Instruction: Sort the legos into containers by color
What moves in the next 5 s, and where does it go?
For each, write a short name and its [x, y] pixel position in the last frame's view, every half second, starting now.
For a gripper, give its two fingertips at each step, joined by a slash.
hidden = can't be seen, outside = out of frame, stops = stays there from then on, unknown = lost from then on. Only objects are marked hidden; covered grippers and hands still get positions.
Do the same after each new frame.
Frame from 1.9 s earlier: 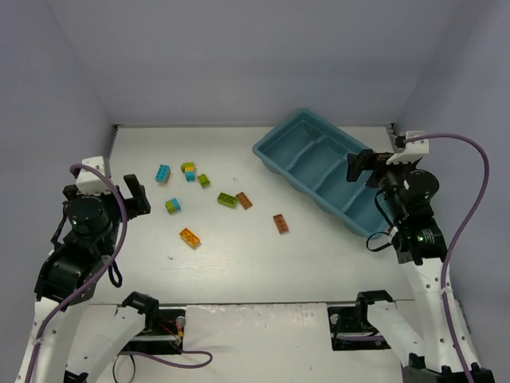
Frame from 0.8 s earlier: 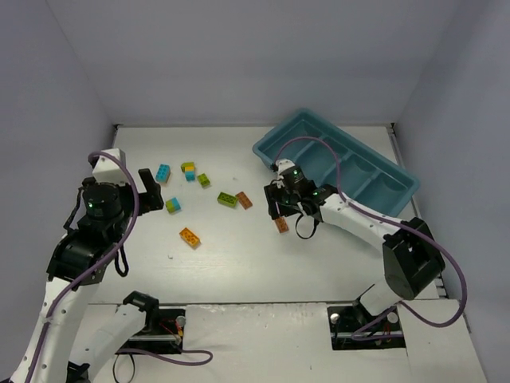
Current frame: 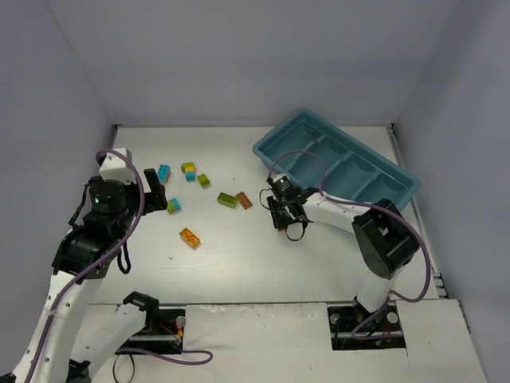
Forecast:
flat brown brick: [280, 223] hidden [286, 150] [290, 152] [290, 152] [290, 152] [290, 152] [299, 145] hidden [304, 144] [304, 144]
flat brown brick: [244, 200] [244, 200] [244, 200] [244, 200] [244, 200] hidden hidden hidden [288, 148] hidden [289, 155]
robot's left gripper: [132, 191]/[163, 187] [134, 194]/[164, 191] [131, 202]/[161, 197] [131, 206]/[161, 201] [134, 205]/[164, 201] [134, 205]/[165, 201] [132, 207]/[163, 203] [135, 207]/[165, 204] stops
robot's right gripper: [276, 225]/[281, 223] [273, 128]/[279, 129] [277, 137]/[285, 138] [267, 138]/[282, 137] [244, 200]/[260, 190] [236, 214]/[249, 204] [243, 200]/[248, 197] [290, 131]/[296, 131] [288, 132]/[298, 132] [264, 145]/[285, 141] [218, 203]/[237, 191]

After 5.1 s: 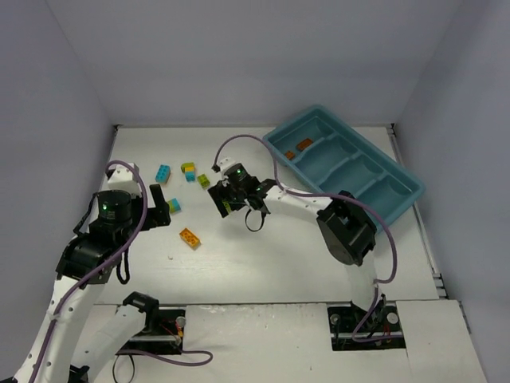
long green brick: [224, 202] hidden hidden hidden [321, 160] stops
small green brick: [203, 180] [203, 180] [203, 180] [203, 180] [203, 180] [203, 180] [203, 180] hidden [253, 149] hidden [324, 155]
robot's left gripper: [138, 209]/[167, 205] [134, 213]/[164, 209] [140, 210]/[170, 207] [142, 209]/[171, 205] [139, 209]/[168, 205] [140, 211]/[169, 207] [135, 220]/[165, 214] [135, 223]/[164, 216] [141, 223]/[170, 216] [159, 218]/[186, 211] [163, 218]/[189, 213]
robot's right gripper: [218, 209]/[236, 197] [222, 206]/[227, 203] [288, 154]/[295, 154] [328, 154]/[334, 155] [316, 146]/[330, 148] [236, 158]/[253, 150] [205, 187]/[220, 176] [198, 184]/[207, 177] [240, 165]/[245, 163] [316, 133]/[322, 133] [323, 146]/[332, 148]

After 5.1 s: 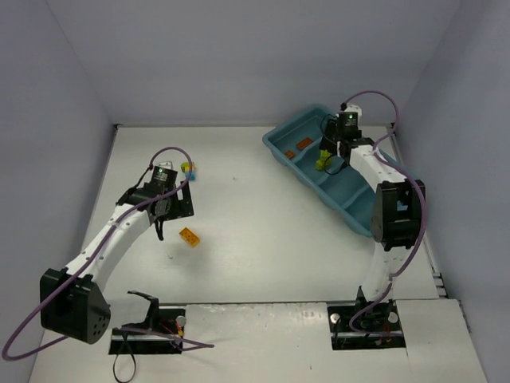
small green brick: hidden [170, 207] [170, 207] [170, 207] [171, 208] [179, 201] [203, 178] [228, 166] [229, 162] hidden hidden
small teal brick: hidden [175, 204] [175, 204] [175, 204] [175, 204] [181, 196] [200, 172] [225, 162] [228, 158] [229, 158] [232, 165]
robot's left gripper: [162, 217]/[188, 212] [160, 196]/[184, 199] [169, 200]/[186, 204] [172, 194]/[185, 199] [172, 199]/[184, 206] [179, 200]/[185, 202] [204, 172]/[209, 169] [224, 160]/[227, 155] [228, 158]/[231, 152] [229, 159]/[232, 153] [228, 163]/[231, 158]
robot's right gripper: [322, 144]/[332, 146] [316, 146]/[326, 149] [294, 165]/[304, 165] [293, 171]/[304, 171] [292, 172]/[303, 172] [292, 175]/[303, 175] [266, 179]/[279, 177] [236, 173]/[249, 169] [225, 170]/[239, 166] [225, 167]/[231, 165] [236, 182]/[242, 180]

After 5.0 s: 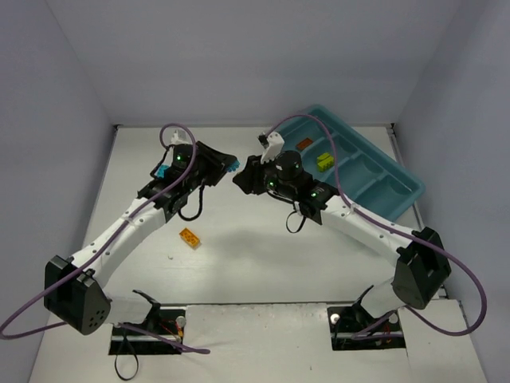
small green brick: hidden hidden [320, 160] [310, 171] [308, 174] hidden hidden hidden hidden [308, 174] [308, 174]
small teal brick: [233, 165] [215, 165] [215, 191] [218, 195] hidden [236, 175] [240, 166] [241, 160] [245, 158] hidden hidden
robot's left gripper: [230, 163]/[233, 158] [212, 163]/[215, 158] [211, 184]/[217, 184] [215, 187]/[221, 189] [229, 188]/[234, 192] [233, 174]/[238, 171] [239, 166]/[241, 160] [239, 162]/[241, 157] [238, 166]/[241, 154] [196, 179]/[211, 162] [168, 196]/[192, 190]
robot's right gripper: [234, 179]/[240, 177] [283, 168]/[290, 168] [321, 150]/[327, 152] [309, 145]/[325, 148] [272, 145]/[285, 144] [250, 184]/[261, 180] [235, 176]/[249, 169] [231, 168]/[244, 162] [234, 163]/[240, 161] [300, 160]/[307, 160] [351, 168]/[357, 172]

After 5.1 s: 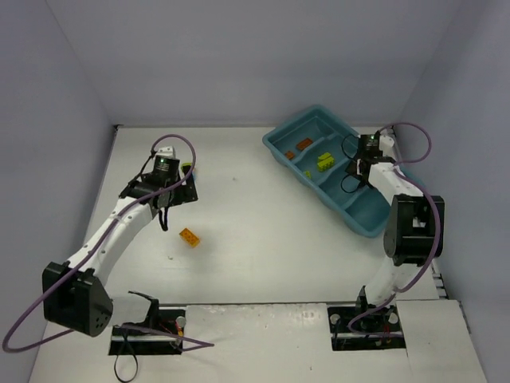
long teal brick: hidden hidden [163, 173] [163, 173] [162, 173] [160, 173] [163, 172] [182, 154] [220, 147] [228, 157] [232, 160]
yellow and black striped brick: hidden hidden [164, 177] [164, 177] [163, 177] [161, 177] [165, 176] [189, 155] [229, 149] [236, 158] [240, 162]
robot's left gripper: [167, 199]/[191, 194] [161, 183]/[183, 181] [149, 166]/[168, 166] [158, 174]/[173, 175] [161, 174]/[168, 174] [158, 175]/[165, 174] [161, 175]/[166, 174] [181, 151]/[185, 149] [223, 154]/[225, 155] [226, 160]/[228, 162] [229, 163]/[230, 165]
robot's right gripper: [352, 172]/[358, 175] [345, 165]/[361, 174] [327, 158]/[343, 165] [324, 164]/[341, 170] [323, 168]/[341, 174] [323, 169]/[340, 175] [321, 172]/[338, 177] [287, 168]/[300, 166] [245, 165]/[251, 158] [238, 164]/[241, 155] [231, 172]/[232, 163]

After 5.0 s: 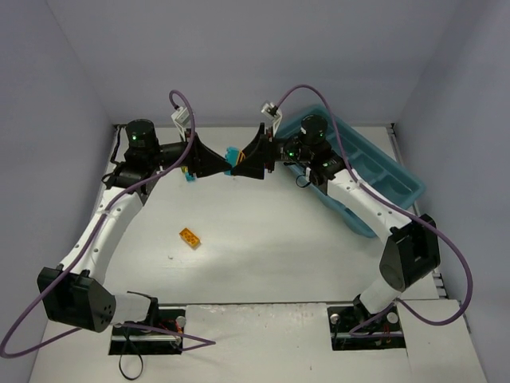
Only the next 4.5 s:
long teal brick: [232, 160] [232, 161] [232, 162] [234, 163] [226, 159] [229, 168] [239, 178] [252, 179] [256, 178] [255, 176]
yellow and black striped brick: [240, 162] [240, 163] [239, 164] [241, 166] [302, 166] [360, 183] [382, 199] [378, 201] hidden hidden
robot's left gripper: [229, 163]/[230, 165] [229, 164]/[231, 166] [229, 165]/[231, 167] [230, 165]/[231, 167] [225, 158]/[227, 160] [226, 172]/[229, 173] [233, 182]/[236, 183] [244, 178]/[247, 181] [251, 177]/[254, 182] [250, 176]/[254, 181]
robot's right gripper: [231, 172]/[232, 162] [231, 171]/[232, 163] [237, 167]/[238, 161] [240, 167]/[241, 163] [285, 165]/[289, 164] [374, 183]/[380, 188] [383, 191]/[394, 200] [360, 165]/[374, 174] [275, 154]/[288, 159] [251, 166]/[262, 168]

